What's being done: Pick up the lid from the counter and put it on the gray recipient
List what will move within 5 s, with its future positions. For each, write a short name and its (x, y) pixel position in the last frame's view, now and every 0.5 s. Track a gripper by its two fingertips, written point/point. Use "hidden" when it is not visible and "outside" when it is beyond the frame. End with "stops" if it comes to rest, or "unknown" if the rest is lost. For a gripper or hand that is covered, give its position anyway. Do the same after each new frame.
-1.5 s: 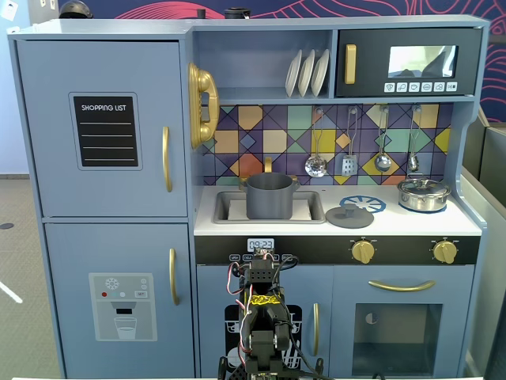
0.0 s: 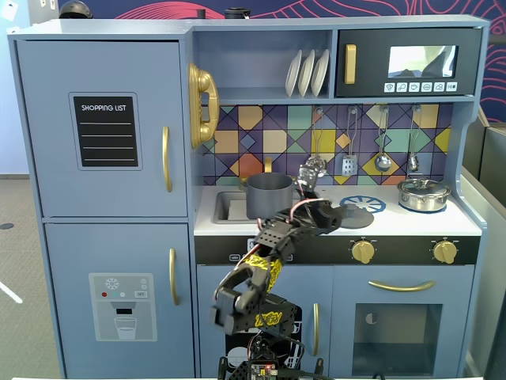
gray pot lid: (349, 216) (349, 216) (349, 216) (349, 216) (350, 216) (347, 208) (327, 177) (296, 178) (272, 178) stops
black robot gripper: (337, 215)/(342, 213) (343, 218)/(352, 216) (349, 222)/(361, 219) (347, 215)/(366, 214) (346, 210)/(363, 209) (343, 200)/(352, 200) (322, 172)/(331, 172) (291, 172)/(300, 171) (266, 171)/(275, 171) (266, 172)/(275, 172) (265, 173)/(281, 173)

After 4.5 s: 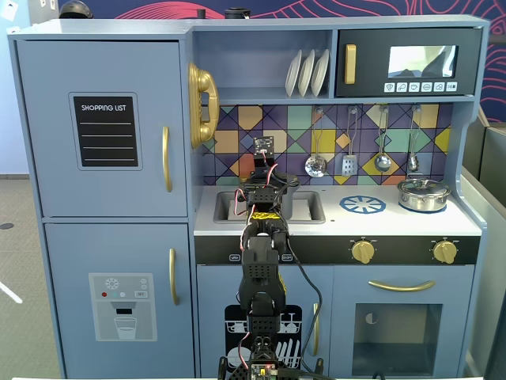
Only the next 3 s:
black robot gripper: (266, 172)/(275, 172) (265, 173)/(281, 173) (271, 167)/(292, 167) (267, 203)/(279, 203) (263, 234)/(269, 234) (262, 250)/(267, 250) (260, 266)/(265, 266)

